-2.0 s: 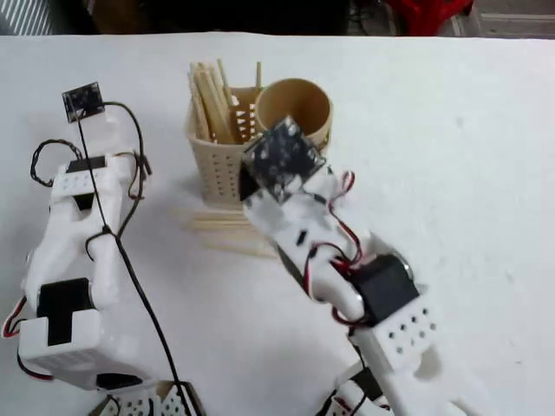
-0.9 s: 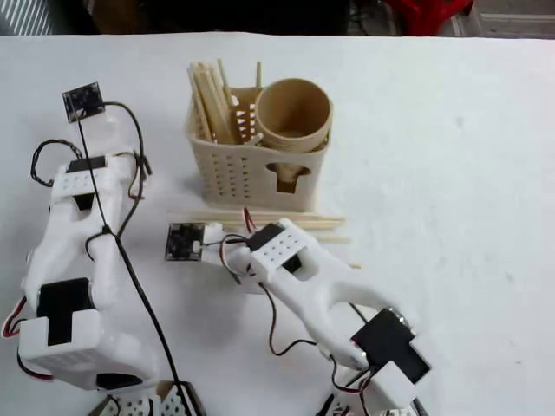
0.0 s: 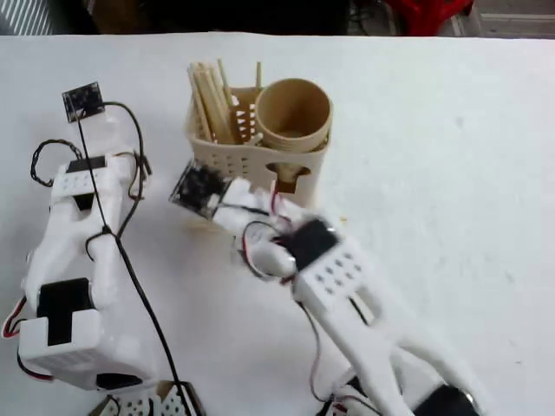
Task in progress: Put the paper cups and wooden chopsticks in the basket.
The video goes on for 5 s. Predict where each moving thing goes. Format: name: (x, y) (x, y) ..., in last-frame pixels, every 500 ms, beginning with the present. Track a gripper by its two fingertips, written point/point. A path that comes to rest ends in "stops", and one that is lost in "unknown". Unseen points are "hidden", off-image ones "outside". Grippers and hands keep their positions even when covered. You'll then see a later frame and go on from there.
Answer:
wooden chopstick: (276, 237) (224, 140) (193, 78) (179, 88) (206, 124) (206, 132) stops
right gripper: (253, 229)/(256, 223) (199, 123)/(206, 118) (155, 42)/(163, 37) (150, 60)/(157, 55) (187, 132)/(215, 109) (246, 246)/(248, 220) (256, 245)/(258, 221) (263, 241)/(265, 220) (267, 236)/(269, 217) (272, 234)/(276, 216) (278, 235)/(284, 218)

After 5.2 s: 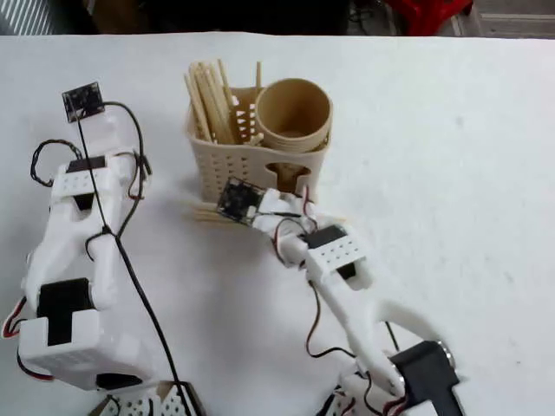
beige plastic basket: (258, 149) (258, 149) (257, 149) (256, 149) (243, 158) (225, 167) (225, 167) (225, 167) (225, 167) (230, 164) (234, 154)
stack of brown paper cups: (293, 123) (293, 123) (292, 123) (291, 123) (272, 136) (247, 153) (248, 153) (248, 153) (248, 153) (255, 146) (260, 131)
bundle of wooden chopsticks: (219, 120) (219, 120) (218, 120) (217, 120) (208, 121) (197, 121) (198, 121) (198, 121) (198, 121) (202, 117) (202, 110)
wooden chopstick: (206, 132) (206, 132) (205, 132) (204, 132) (194, 131) (181, 128) (182, 127) (182, 127) (182, 127) (186, 122) (186, 116)
wooden chopstick: (243, 209) (243, 209) (242, 209) (242, 210) (239, 221) (237, 235) stops
wooden chopstick: (269, 215) (269, 215) (268, 215) (267, 216) (267, 232) (267, 249) stops
wooden chopstick: (268, 220) (268, 220) (266, 221) (265, 221) (262, 236) (262, 252) stops
wooden chopstick: (267, 225) (267, 225) (266, 226) (265, 226) (260, 241) (256, 256) stops
right gripper: (281, 236)/(288, 218) (347, 234)/(364, 221) (341, 221)/(359, 212) (335, 209)/(353, 203) (321, 222)/(338, 214) (319, 234)/(336, 227) (343, 204)/(366, 199) (312, 166)/(343, 159) (275, 157)/(312, 153) (278, 150)/(303, 149) (284, 134)/(300, 133)

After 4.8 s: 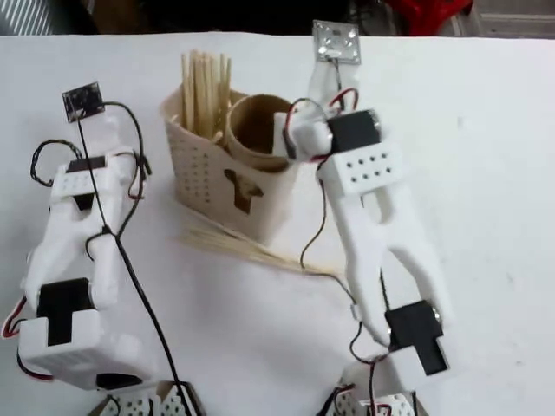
beige plastic basket: (233, 161) (234, 143) (238, 125) (248, 129) stops
stack of brown paper cups: (261, 140) (259, 116) (264, 101) (277, 101) (282, 101) stops
bundle of wooden chopsticks: (206, 114) (198, 103) (201, 91) (215, 88) (221, 87) stops
wooden chopstick: (188, 118) (183, 113) (186, 103) (200, 97) (206, 94) stops
wooden chopstick: (237, 235) (232, 227) (232, 227) (232, 227) (232, 227) (232, 227) (232, 227) (232, 227) (228, 222) (230, 222) (232, 223)
right gripper: (283, 145)/(300, 146) (287, 117)/(299, 114) (291, 103)/(304, 100) (309, 103)/(332, 102) (266, 178)/(283, 165) (238, 235)/(247, 213) (247, 245)/(255, 223) (256, 255)/(263, 234) (259, 249)/(267, 232) (262, 251)/(271, 234) (262, 257)/(270, 241)

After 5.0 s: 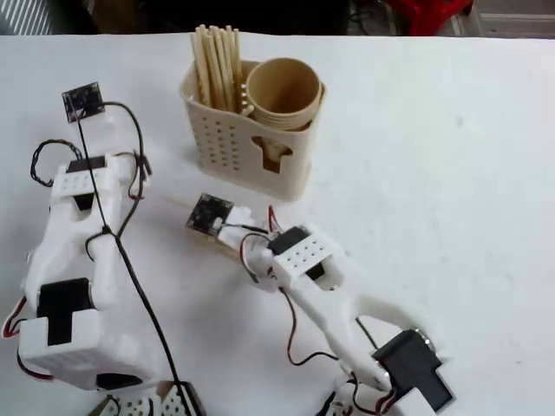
wooden chopstick: (273, 244) (273, 244) (273, 244) (277, 237) (277, 237) (275, 239) (271, 242) (268, 244) (268, 244) (268, 244) (275, 256)
right gripper: (262, 257)/(270, 241) (269, 250)/(277, 232) (263, 236)/(271, 218) (264, 234)/(270, 220) (260, 229)/(268, 213) (253, 236)/(259, 219) (254, 235)/(259, 221) (256, 218)/(264, 202) (252, 232)/(261, 214) (253, 237)/(260, 221) (257, 234)/(260, 227)

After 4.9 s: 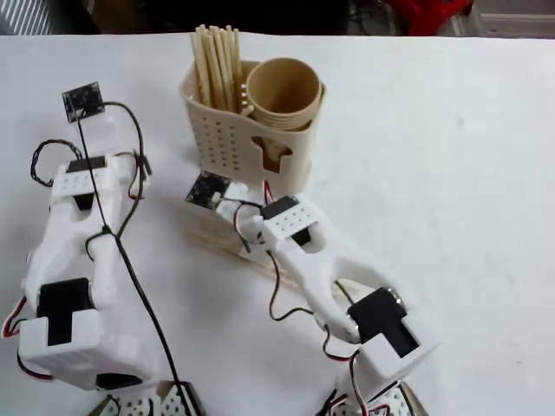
wooden chopstick: (239, 224) (244, 217) (220, 144) (198, 68) (201, 55) (228, 79) (243, 92) stops
wooden chopstick: (274, 256) (277, 259) (277, 259) (277, 259) (277, 259) (277, 259) (277, 259) (281, 258) (285, 256) (290, 255) (291, 254)
wooden chopstick: (268, 262) (268, 262) (268, 262) (268, 262) (268, 262) (268, 262) (268, 262) (271, 261) (274, 261) (277, 261) (280, 261)
right gripper: (257, 235)/(259, 229) (260, 228)/(264, 222) (240, 172)/(246, 167) (182, 52)/(190, 47) (181, 28)/(188, 24) (190, 42)/(217, 34) (221, 142)/(245, 129) (237, 189)/(255, 174) (247, 217)/(260, 201) (257, 245)/(265, 229) (262, 242)/(269, 227)

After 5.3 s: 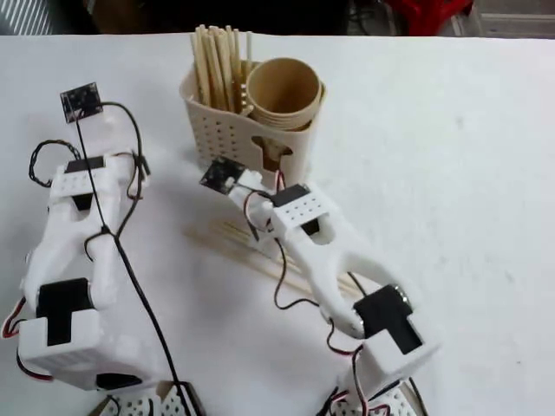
right gripper: (265, 240)/(272, 225) (266, 245)/(271, 233) (262, 247)/(268, 233) (262, 253)/(268, 237) (264, 252)/(269, 239) (264, 244)/(269, 235) (260, 234)/(266, 223) (255, 224)/(262, 211) (252, 222)/(260, 206) (255, 238)/(262, 223) (254, 240)/(261, 225)

